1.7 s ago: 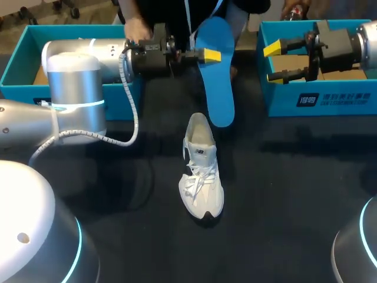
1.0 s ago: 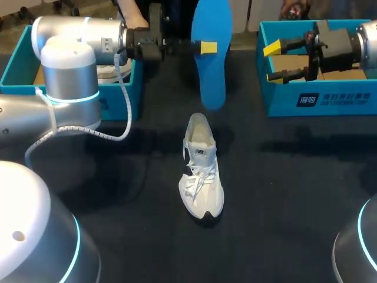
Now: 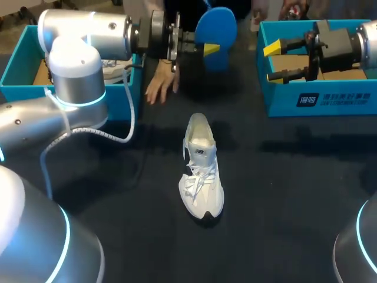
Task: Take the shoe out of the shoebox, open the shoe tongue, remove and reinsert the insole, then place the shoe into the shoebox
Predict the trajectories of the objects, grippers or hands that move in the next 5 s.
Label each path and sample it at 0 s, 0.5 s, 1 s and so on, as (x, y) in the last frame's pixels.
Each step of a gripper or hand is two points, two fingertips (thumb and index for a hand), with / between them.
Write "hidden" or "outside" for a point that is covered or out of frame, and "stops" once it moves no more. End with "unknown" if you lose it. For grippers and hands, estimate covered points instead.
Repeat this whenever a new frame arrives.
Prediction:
black and blue insole: (216, 39) (215, 45) (217, 51) (220, 58) (223, 61) (223, 62) (223, 58) (222, 54) (223, 52) (222, 55) (225, 56)
human hand on the left: (175, 92)/(163, 103) (175, 95)/(162, 106) (175, 95)/(161, 107) (176, 95)/(161, 107) (177, 94)/(161, 107) (180, 66)/(171, 78) (100, 48)/(83, 61) (35, 33)/(13, 48) stops
robot's left gripper: (219, 45)/(219, 46) (219, 46)/(219, 49) (220, 54)/(219, 56) (227, 58)/(226, 60) (226, 64)/(226, 65) (226, 62)/(226, 64) (223, 57)/(223, 59) (225, 53)/(224, 54) (226, 50)/(225, 51) (225, 53)/(225, 55) (222, 46)/(219, 56)
robot's right gripper: (264, 55)/(267, 77) (264, 55)/(267, 77) (264, 55)/(267, 77) (264, 55)/(267, 77) (264, 55)/(267, 77) (254, 55)/(258, 78) (236, 55)/(241, 74) (224, 54)/(228, 73) (220, 59)/(223, 73) (220, 65)/(220, 66) (222, 67)/(222, 68)

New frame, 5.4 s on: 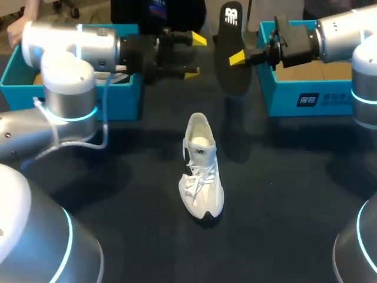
black and blue insole: (232, 52) (232, 46) (230, 45) (226, 47) (223, 49) (221, 53) (220, 61) (213, 67) (211, 70) (203, 83) (202, 87)
robot's left gripper: (204, 45)/(197, 71) (185, 55)/(178, 87) (184, 56)/(178, 88) (181, 65)/(173, 98) (171, 89)/(161, 118) (172, 89)/(162, 119) (178, 105)/(167, 132) (180, 120)/(170, 146) (181, 126)/(174, 151) (176, 124)/(172, 148) (180, 126)/(177, 150)
robot's right gripper: (231, 64)/(231, 64) (229, 63)/(230, 63) (230, 63)/(230, 63) (231, 64)/(231, 64) (222, 70)/(222, 70) (220, 70)/(220, 70) (219, 81)/(219, 81) (211, 86)/(211, 86) (210, 89)/(210, 89) (201, 100)/(201, 100) (198, 101)/(198, 101)

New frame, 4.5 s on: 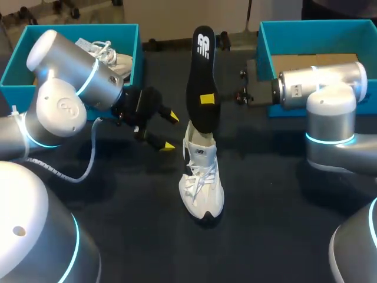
black and blue insole: (203, 83) (202, 87) (201, 91) (200, 97) (200, 102) (201, 109) (202, 116) (202, 123) stops
human hand on the left: outside outside (12, 29)/(6, 35) (65, 23)/(58, 30) (130, 21)/(124, 28) (153, 19)/(147, 26) (156, 14)/(152, 19) (160, 8)/(157, 12) (160, 23)/(157, 30) (126, 30)/(122, 38) outside
robot's left gripper: (176, 124)/(172, 148) (180, 126)/(177, 150) (182, 129)/(179, 152) stops
robot's right gripper: (201, 100)/(201, 100) (198, 101)/(198, 101) (199, 107)/(199, 107) (196, 114)/(196, 113) (197, 119)/(198, 119) (199, 125)/(199, 124) (198, 136)/(198, 136) (201, 140)/(201, 140) (202, 134)/(202, 132) (202, 127)/(203, 125) (199, 128)/(200, 127)

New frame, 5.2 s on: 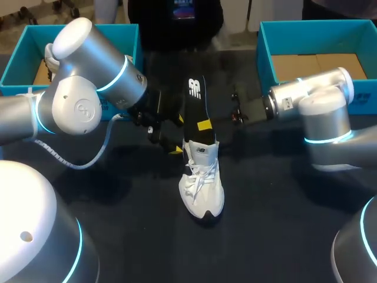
black and blue insole: (200, 123) (200, 125) (200, 134) (200, 133) (201, 133) (201, 136) (201, 139) (201, 143) (202, 146) (203, 153) (202, 153)
human hand on the left: outside outside outside outside outside outside outside (171, 25)/(170, 31) (162, 7)/(160, 12) (137, 6)/(135, 11) (94, 19)/(89, 26)
robot's right gripper: (198, 128)/(199, 127) (198, 131)/(198, 131) (198, 145)/(198, 145) (197, 141)/(198, 139) (195, 132)/(196, 130) (197, 132)/(197, 132) (196, 145)/(196, 145) (197, 137)/(197, 137) (199, 134)/(199, 134) (199, 146)/(199, 146) (199, 138)/(200, 138)

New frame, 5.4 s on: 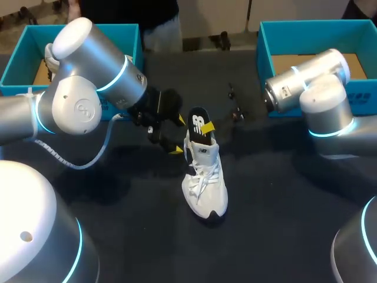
black and blue insole: (203, 153) (203, 159) (203, 162) (203, 162) (204, 166) stops
human hand on the left: (80, 18)/(74, 26) (93, 18)/(89, 26) (107, 20)/(101, 27) (117, 21)/(111, 27) (120, 19)/(115, 24) (110, 19)/(105, 24) (86, 14)/(83, 19) outside outside outside outside
robot's left gripper: (181, 127)/(180, 151) (181, 127)/(180, 151) (181, 127)/(180, 151) (181, 127)/(180, 151) (181, 127)/(180, 151) (181, 127)/(180, 151) (181, 127)/(180, 151) (181, 125)/(178, 149) (168, 113)/(161, 137) (157, 103)/(148, 128) (149, 98)/(140, 123)
robot's right gripper: (202, 131)/(202, 131) (202, 140)/(202, 140) (201, 137)/(202, 138) (201, 135)/(201, 135) (202, 142)/(202, 142) (201, 137)/(202, 137) (206, 123)/(212, 123) (209, 118)/(210, 119) (210, 124)/(210, 124) (211, 121)/(211, 121) (207, 127)/(207, 127)

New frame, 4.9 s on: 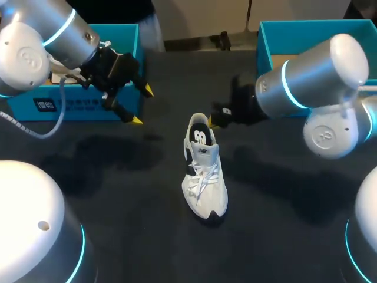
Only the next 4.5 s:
robot's right gripper: (209, 125)/(209, 125) (202, 134)/(202, 134) (204, 137)/(204, 137) (203, 142)/(203, 142) (206, 147)/(206, 147) (207, 137)/(207, 137) (205, 139)/(205, 139) (206, 138)/(206, 138) (202, 138)/(202, 138) (202, 140)/(202, 140)

